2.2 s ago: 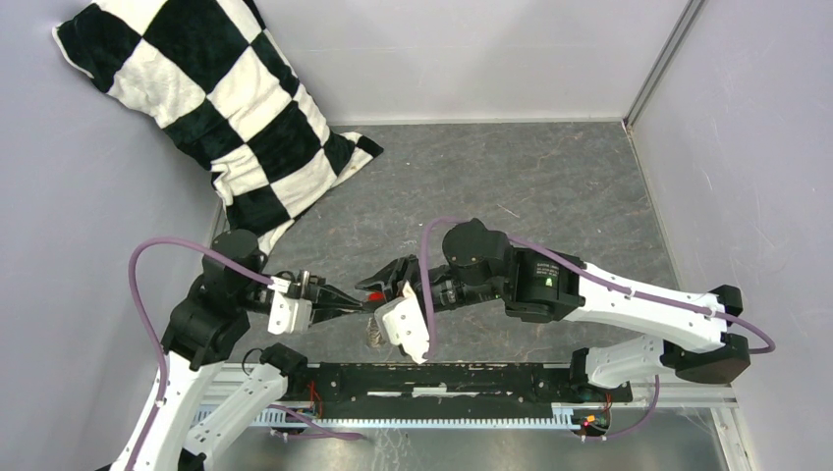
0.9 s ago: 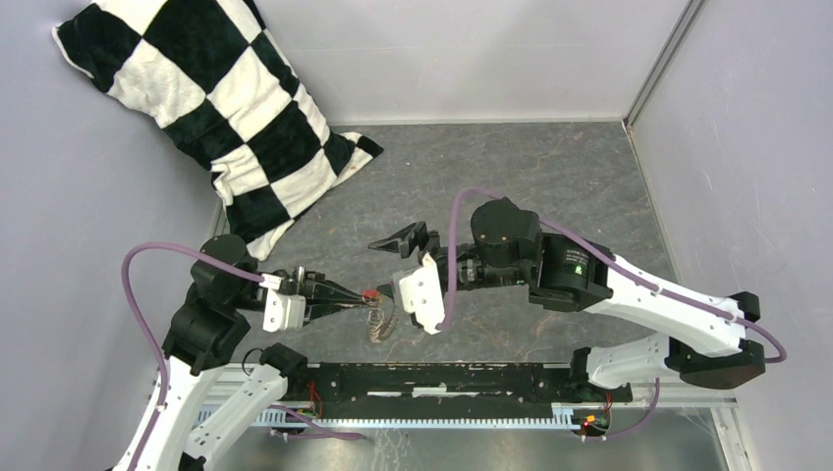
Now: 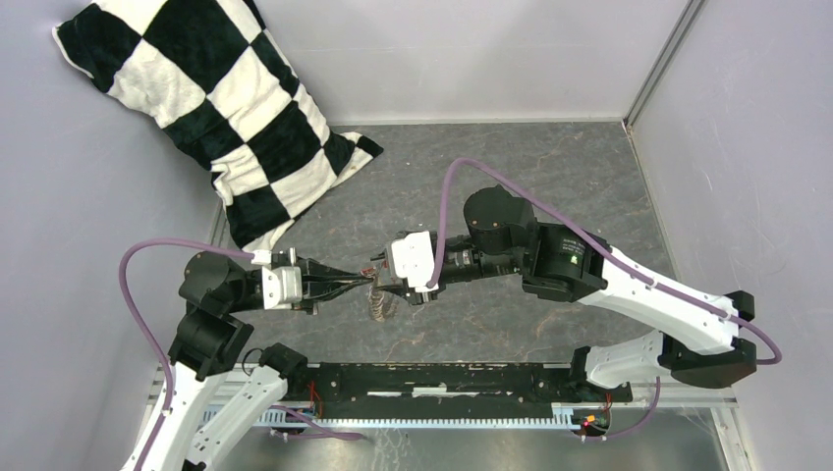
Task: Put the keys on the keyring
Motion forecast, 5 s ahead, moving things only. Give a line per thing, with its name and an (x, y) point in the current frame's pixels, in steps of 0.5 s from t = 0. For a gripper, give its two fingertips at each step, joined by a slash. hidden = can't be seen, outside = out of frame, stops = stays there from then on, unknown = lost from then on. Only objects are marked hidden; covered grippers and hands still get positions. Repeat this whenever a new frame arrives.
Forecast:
large metal keyring with red grip: (380, 294) (381, 293) (381, 292) (381, 293) (382, 289) (387, 277) (389, 284) (387, 298) (384, 293) (383, 283) (382, 280)
robot's left gripper: (374, 275)/(374, 275) (373, 275)/(373, 275) (373, 274)/(373, 274) (373, 273)/(373, 273) (373, 273)/(373, 273) (367, 276)/(369, 284) (363, 260)/(367, 282) (370, 261)/(374, 287) (368, 258)/(371, 271) (364, 268)/(364, 269) (361, 263)/(366, 284)
robot's right gripper: (376, 285)/(371, 259) (373, 277)/(371, 264) (371, 275)/(370, 265) (372, 272)/(371, 265) (371, 268)/(371, 268) (383, 254)/(383, 254) (383, 274)/(383, 274) (382, 273)/(382, 273) (379, 268)/(379, 268) stops

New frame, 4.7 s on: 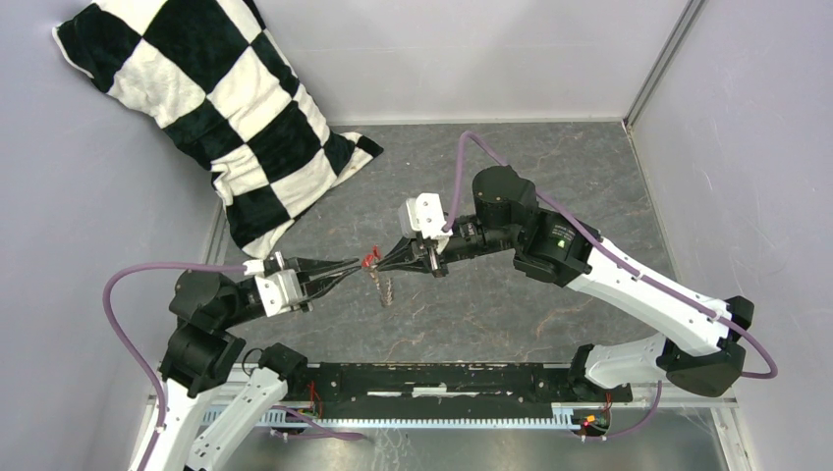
large metal keyring with red grip: (383, 278) (381, 281) (379, 287) (378, 294) (377, 301) (377, 303) (372, 299) (375, 305) (379, 308) stops
key with red tag: (368, 260) (365, 267) (362, 275) (360, 283) (360, 292) (366, 303) (357, 285) (359, 282) (363, 288) (365, 298) (367, 298)
key with yellow tag: (374, 271) (370, 274) (369, 281) (369, 289) (370, 295) hidden (364, 293) (362, 298) (367, 298) (369, 304) (370, 306)
robot's left gripper: (360, 260)/(361, 262) (360, 261)/(364, 275) (361, 256)/(366, 273) (356, 260)/(362, 297) (366, 286)/(364, 303) (359, 298)/(359, 302) (360, 292)/(360, 295) (356, 276)/(358, 285) (359, 277)/(360, 296) (361, 281)/(360, 303) (364, 291)/(363, 297)
robot's right gripper: (377, 266)/(377, 266) (374, 265)/(374, 265) (373, 264)/(373, 264) (372, 278)/(372, 278) (373, 285)/(373, 285) (372, 286)/(372, 286) (366, 282)/(366, 282) (368, 283)/(368, 283) (369, 286)/(369, 286) (373, 292)/(373, 292) (373, 293)/(373, 293)

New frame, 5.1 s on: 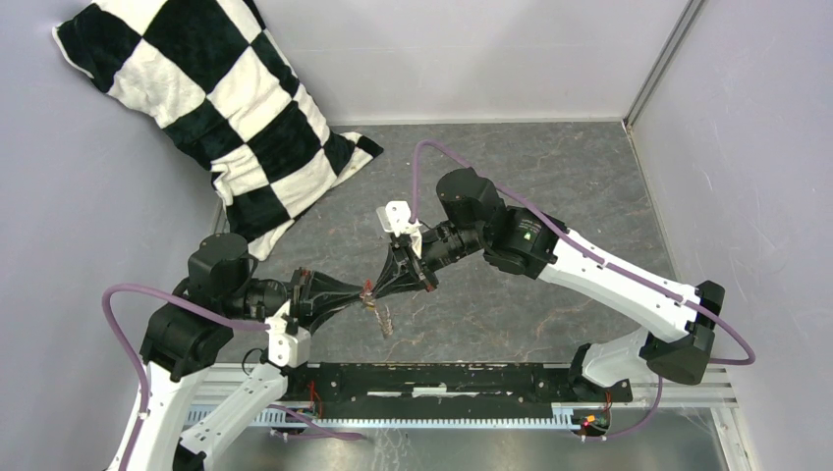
large metal keyring with red grip: (380, 311) (376, 312) (374, 313) (377, 303) (380, 293) stops
key with red tag: (367, 297) (364, 299) (359, 296) (361, 285) (366, 280) stops
robot's left gripper: (364, 292)/(363, 296) (361, 298)/(361, 298) (361, 302)/(361, 302) (362, 288)/(361, 305) (367, 262)/(368, 270) (368, 263)/(369, 273) (372, 265)/(373, 273) (371, 271)/(371, 271) stops
robot's right gripper: (373, 293)/(373, 293) (368, 291)/(368, 291) (368, 291)/(368, 291) (370, 279)/(370, 279) (375, 273)/(375, 273) (375, 269)/(375, 269) (373, 271)/(373, 271) (374, 272)/(374, 262) (366, 262)/(366, 250) (374, 273)/(373, 265) (370, 276)/(370, 273)

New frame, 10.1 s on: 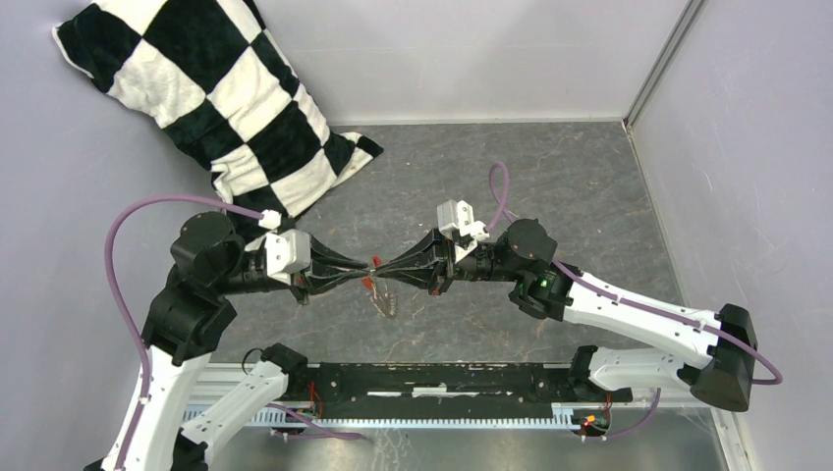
large metal keyring with red grip: (383, 289) (381, 285) (381, 284) (387, 335) (387, 349) (383, 348) (405, 314) (437, 269) (453, 245) (457, 238) (459, 232)
key with red tag: (368, 282) (368, 279) (364, 277) (352, 354) (349, 372) (348, 372) (372, 339) (405, 296) (422, 272) (426, 266) (429, 261)
key with yellow tag: hidden hidden hidden (370, 355) (370, 355) (366, 355) (380, 321) (401, 275) (414, 255) (420, 251) (424, 247)
robot's left gripper: (369, 267)/(369, 269) (371, 270)/(371, 270) (376, 268)/(376, 268) (374, 269)/(374, 269) (369, 230)/(375, 242) (339, 211)/(365, 233) (318, 211)/(350, 229) (303, 209)/(335, 222) (311, 210)/(341, 223) (321, 228)/(349, 238) (317, 224)/(345, 231)
robot's right gripper: (375, 269)/(375, 269) (376, 269)/(376, 269) (372, 260)/(372, 255) (385, 274)/(385, 259) (411, 351)/(413, 314) (394, 344)/(396, 313) (390, 329)/(393, 305) (444, 261)/(455, 242) (471, 215)/(491, 196) (535, 231)/(572, 223) (562, 245)/(599, 245)

